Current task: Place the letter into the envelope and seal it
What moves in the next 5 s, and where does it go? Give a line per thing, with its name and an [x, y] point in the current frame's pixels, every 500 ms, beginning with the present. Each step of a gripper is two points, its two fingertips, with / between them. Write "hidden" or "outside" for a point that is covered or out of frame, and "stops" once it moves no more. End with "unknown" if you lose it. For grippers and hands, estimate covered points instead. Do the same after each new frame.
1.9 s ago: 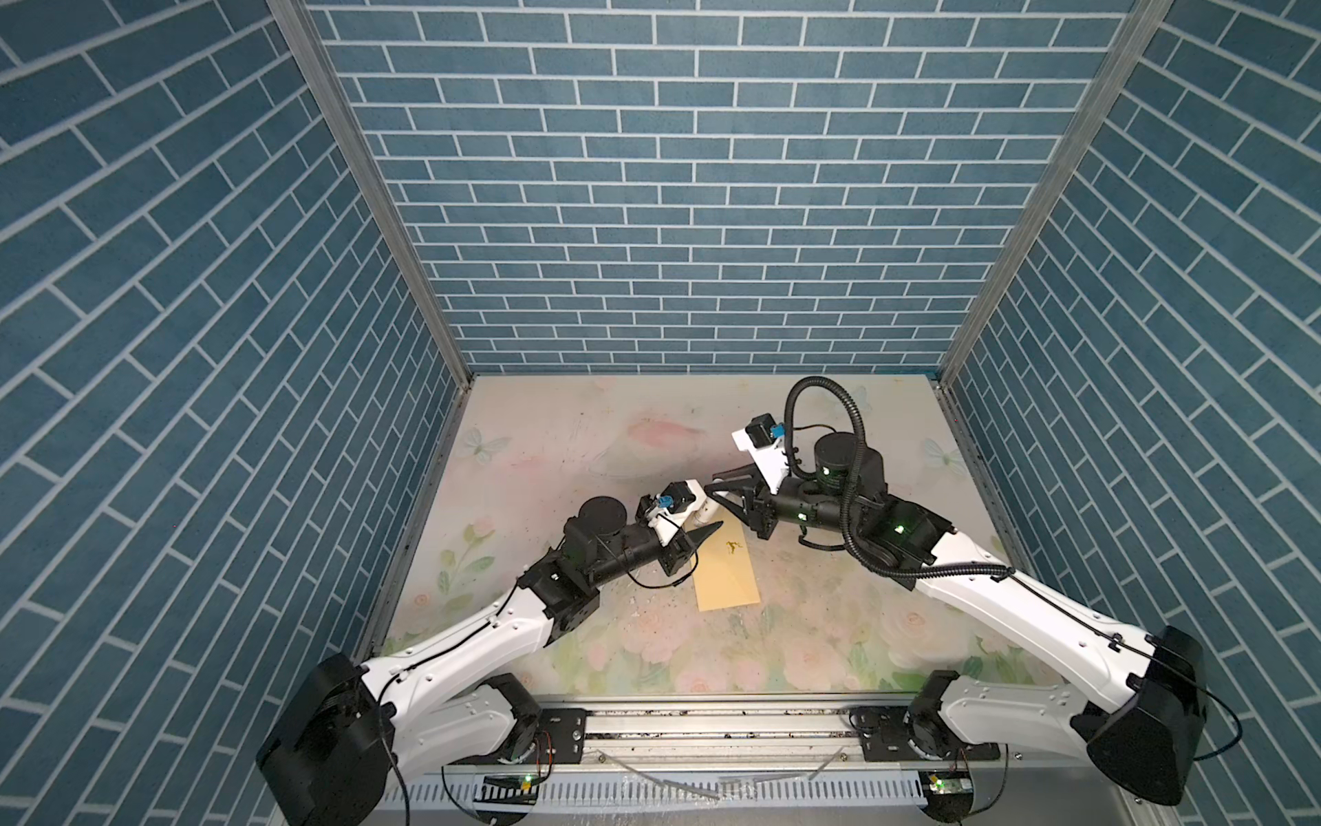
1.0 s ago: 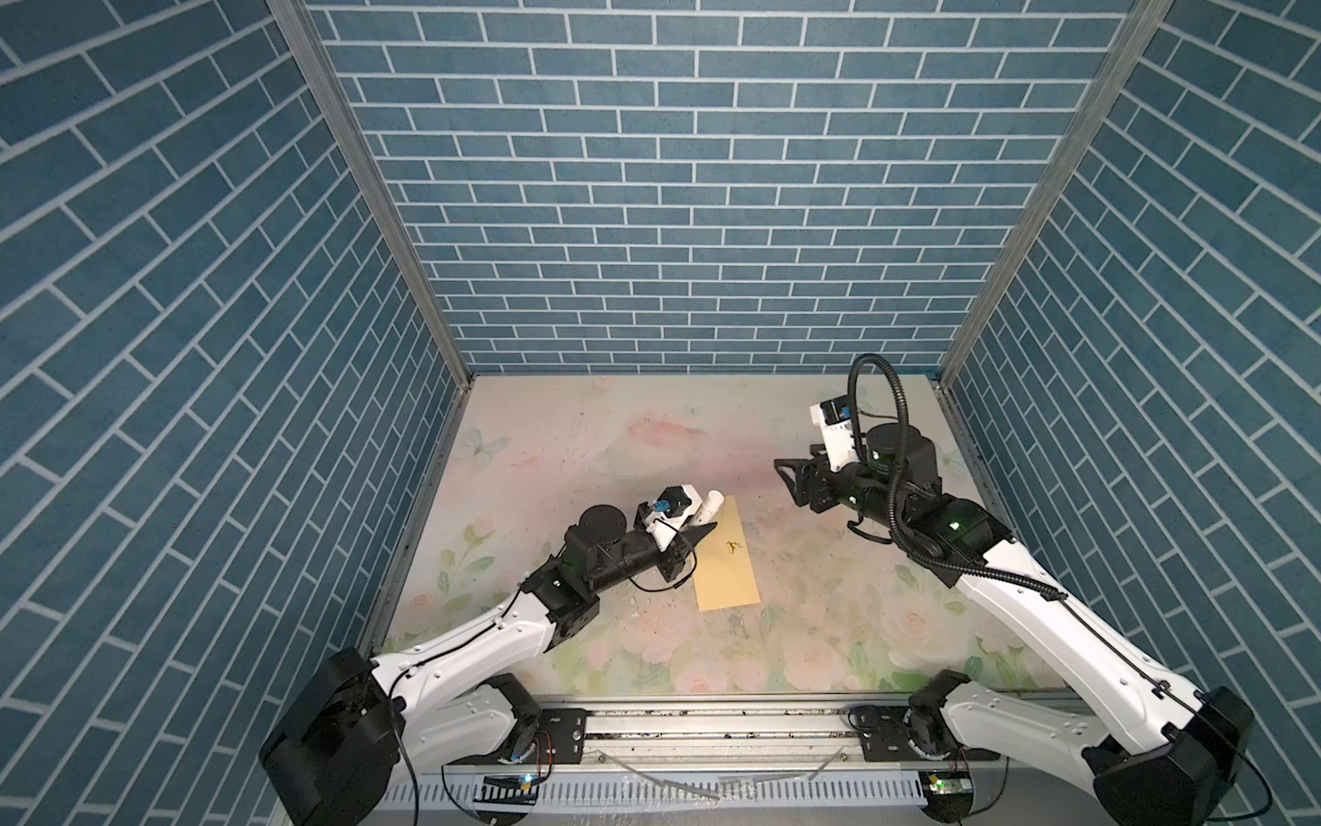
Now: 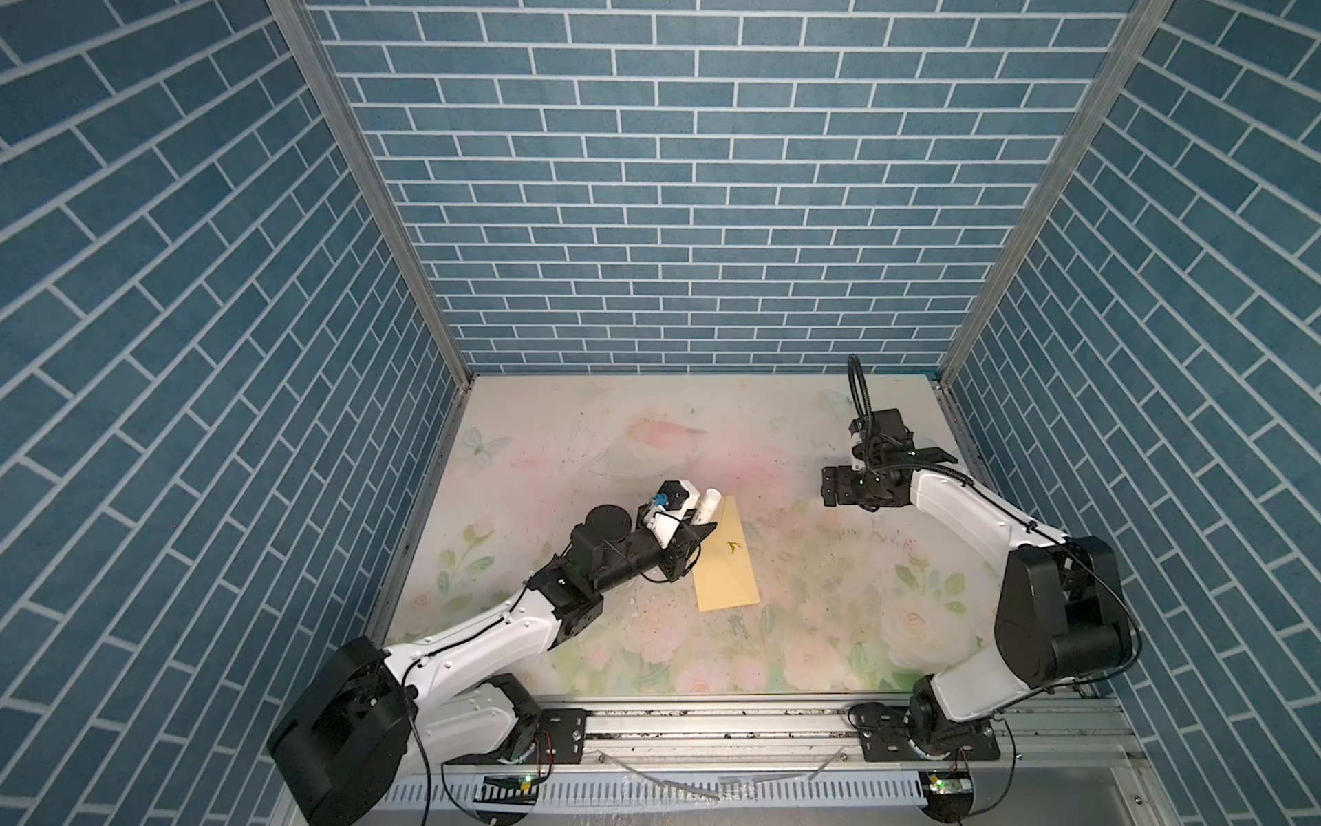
small clear glue cap: hidden hidden hidden hidden hidden hidden hidden [793, 463] [766, 485] [747, 500] [736, 508]
robot's right gripper: [824, 492]/[869, 493] [823, 498]/[861, 499] [823, 488]/[852, 488] [826, 491]/[845, 490] [827, 492]/[842, 491] [828, 491]/[839, 491] [828, 475]/[839, 475] [799, 459]/[810, 457] [764, 491]/[771, 487] [743, 503]/[749, 497] [731, 513]/[736, 507]

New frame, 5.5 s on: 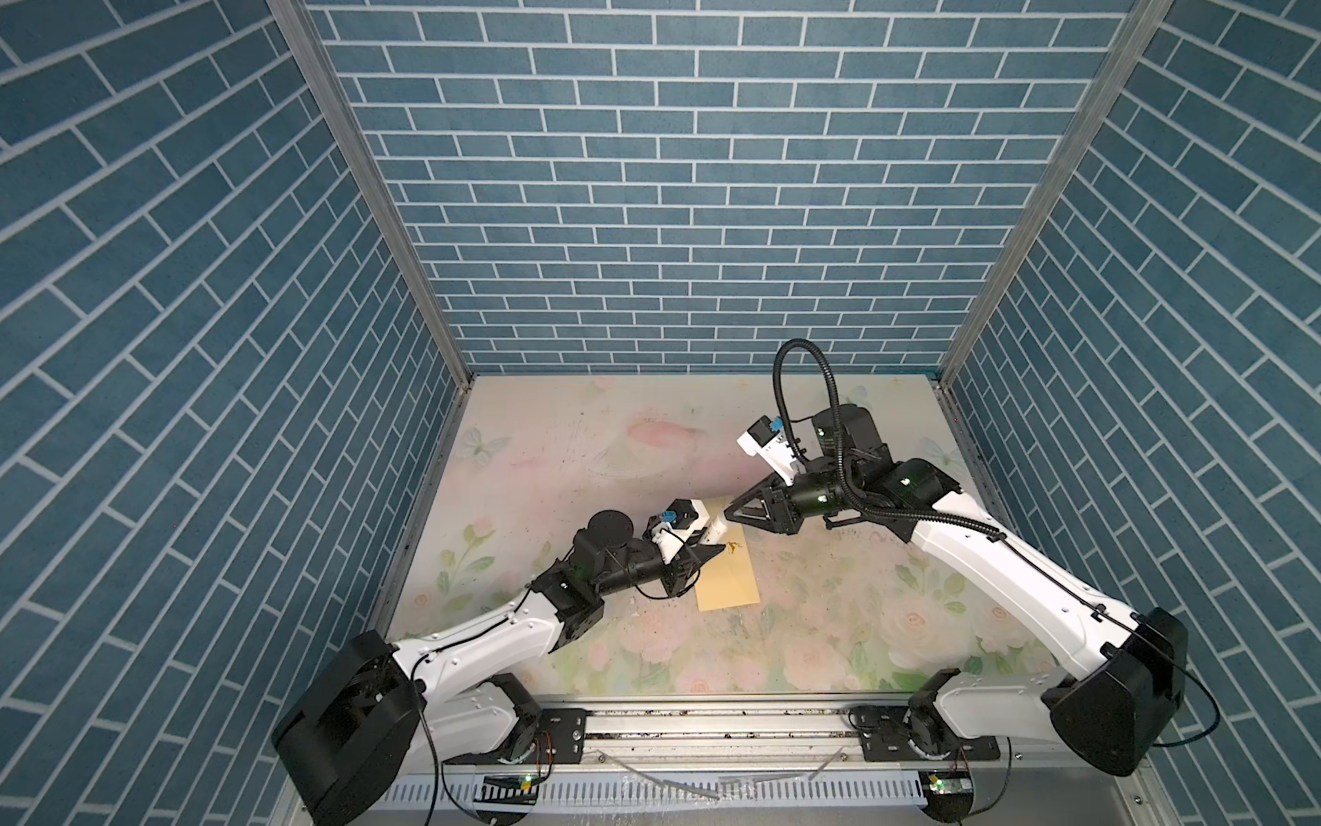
white glue stick: [710, 535] [707, 540] [704, 546] [700, 552] [697, 544] [696, 516] [699, 497] [701, 489] [703, 487] [704, 486] [739, 482]
small clear glue cap: [724, 516] [719, 524] [713, 532] [708, 540] [702, 532] [700, 501] [700, 480] [701, 472] [703, 472] [704, 471] hidden
robot's left gripper: [718, 534]/[725, 547] [716, 540]/[722, 553] [714, 543]/[721, 556] [708, 552]/[715, 564] [701, 552]/[709, 564] [699, 518]/[708, 529] [707, 502]/[717, 509] [711, 497]/[721, 504] [713, 501]/[723, 508] [711, 499]/[721, 506] [677, 492]/[706, 511]
robot's right gripper: [725, 515]/[730, 510] [720, 522]/[726, 515] [714, 530]/[720, 523] [706, 541]/[712, 533] [700, 539]/[707, 531] [717, 506]/[745, 478] [716, 499]/[745, 472] [703, 494]/[727, 476] [696, 495]/[705, 487] [694, 493]/[702, 486] [743, 462]/[754, 459]

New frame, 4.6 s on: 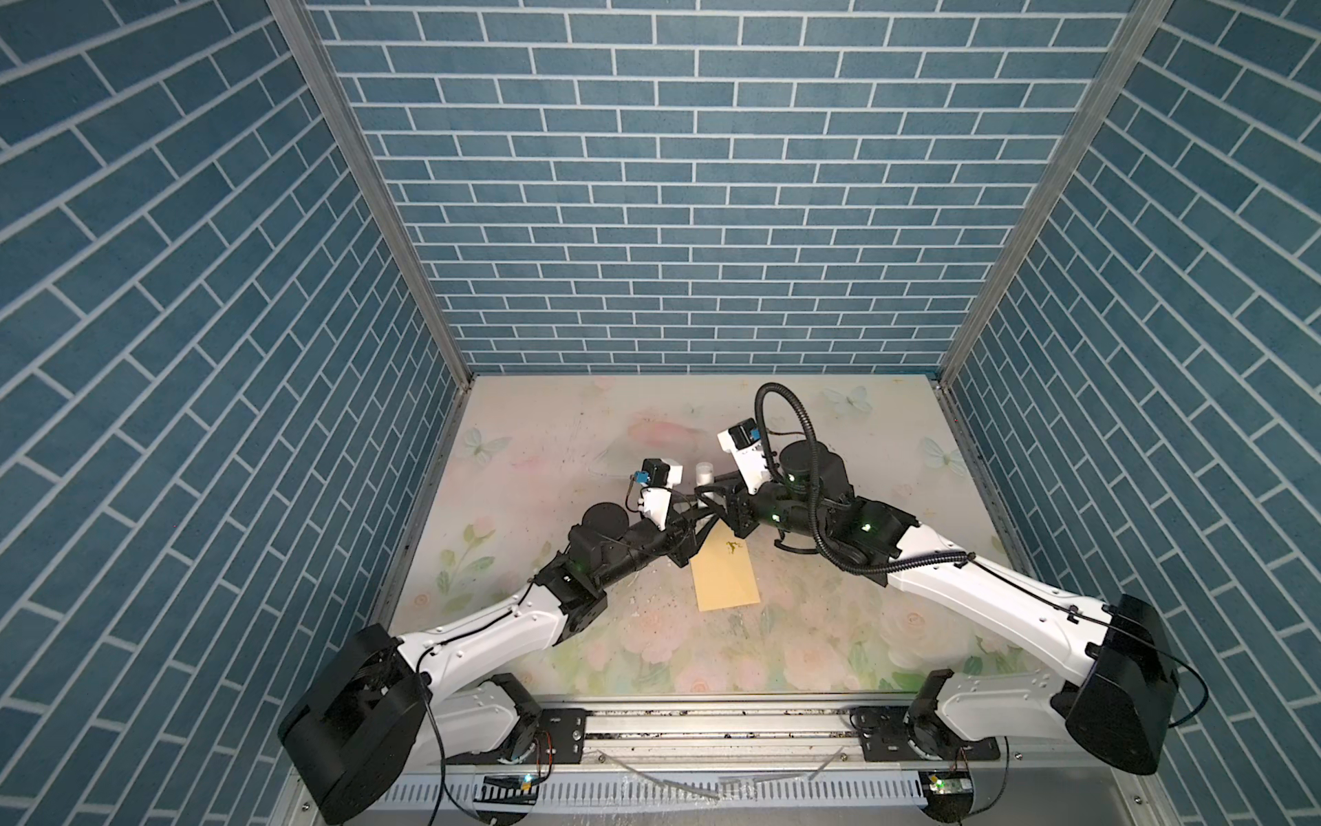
white glue stick: [704, 485] [748, 481] [774, 480] stops
small clear glue cap: [704, 471] hidden hidden hidden hidden hidden hidden hidden [772, 467] stops
robot's left gripper: [707, 497]/[722, 508] [669, 493]/[702, 514] [651, 499]/[694, 523] [649, 499]/[693, 524] [649, 501]/[693, 526] [647, 502]/[692, 527] [647, 502]/[692, 526] [641, 502]/[687, 525] [564, 478]/[621, 483] [503, 501]/[560, 496] [505, 499]/[559, 497]
robot's right gripper: [698, 489]/[707, 483] [754, 463]/[765, 461] [768, 478]/[778, 478] [768, 477]/[778, 478] [768, 478]/[778, 479] [768, 478]/[778, 479] [765, 477]/[780, 479] [758, 474]/[783, 478] [777, 423]/[820, 425] [858, 484]/[912, 488] [888, 489]/[938, 498]

